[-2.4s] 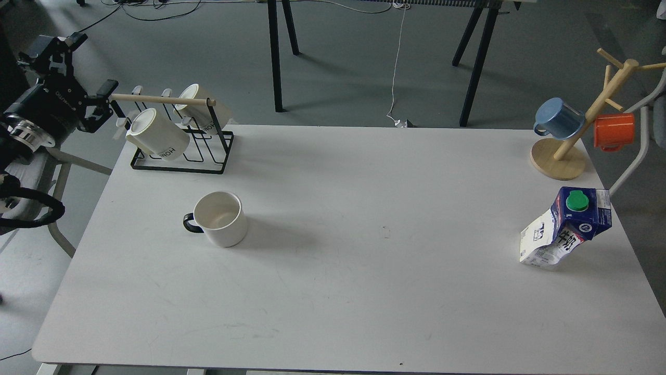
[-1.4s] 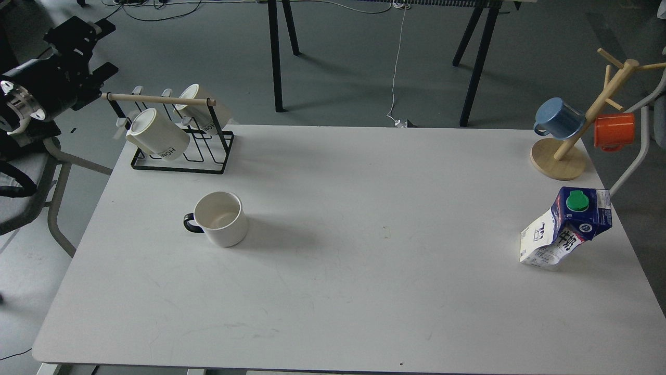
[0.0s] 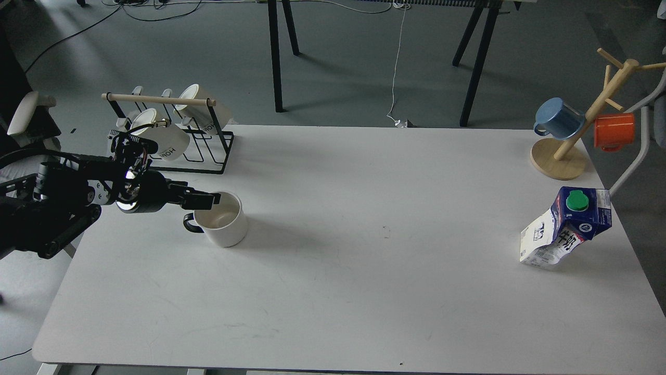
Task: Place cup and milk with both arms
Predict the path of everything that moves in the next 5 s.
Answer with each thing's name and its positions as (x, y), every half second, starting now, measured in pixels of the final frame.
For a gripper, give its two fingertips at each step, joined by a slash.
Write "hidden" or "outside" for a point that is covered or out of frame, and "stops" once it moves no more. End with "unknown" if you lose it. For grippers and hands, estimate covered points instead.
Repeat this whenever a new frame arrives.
white mug with black handle: (219, 219) (219, 219) (219, 219) (231, 207) (301, 214) (354, 231) (347, 239) (342, 244) stops
robot's left gripper: (217, 198)/(186, 188) (224, 207)/(196, 199) (216, 209)/(206, 206) (213, 193)/(213, 193) (283, 175)/(283, 175) (342, 218)/(340, 217) (339, 229)/(333, 224) (342, 214)/(317, 204) (261, 78)/(254, 108) (143, 41)/(164, 82) (149, 49)/(170, 89)
robot's right gripper: outside outside outside outside outside outside outside outside outside outside outside/(625, 270)

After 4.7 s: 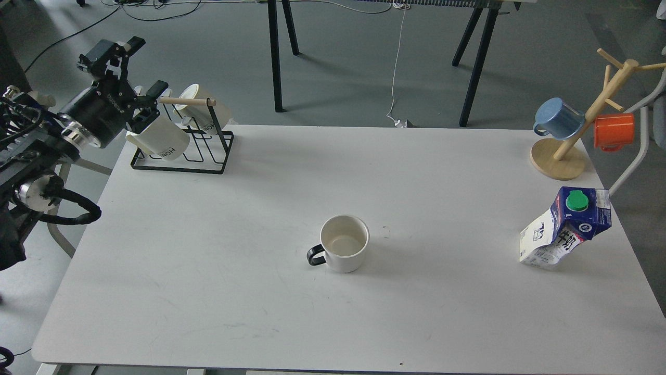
blue and white milk carton: (563, 226) (563, 226) (563, 226) (563, 226) (563, 226) (561, 225) (554, 220) (547, 213) (492, 189) (420, 210) (402, 222)
robot's left gripper: (146, 46)/(167, 86) (147, 53)/(167, 93) (146, 67)/(166, 106) (148, 74)/(167, 113) (148, 87)/(166, 125) (145, 92)/(163, 130) (142, 96)/(159, 133) (139, 97)/(157, 135) stops
robot's right gripper: outside (654, 264)/(601, 268) (592, 259)/(546, 268) (575, 251)/(530, 260) (574, 234)/(530, 242) (573, 227)/(532, 234) (558, 226)/(537, 230) (553, 222)/(534, 226) (484, 190)/(467, 198) (420, 215)/(405, 225) (407, 225)/(392, 235)

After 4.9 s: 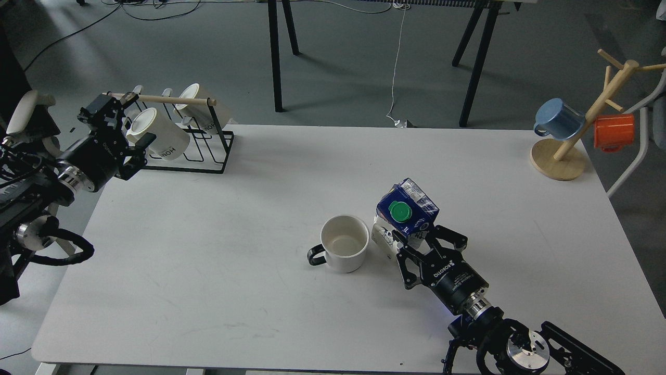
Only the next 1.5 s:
robot's right gripper: (409, 223)/(394, 233) (407, 226)/(388, 240) (416, 228)/(383, 253) (453, 251)/(417, 279)

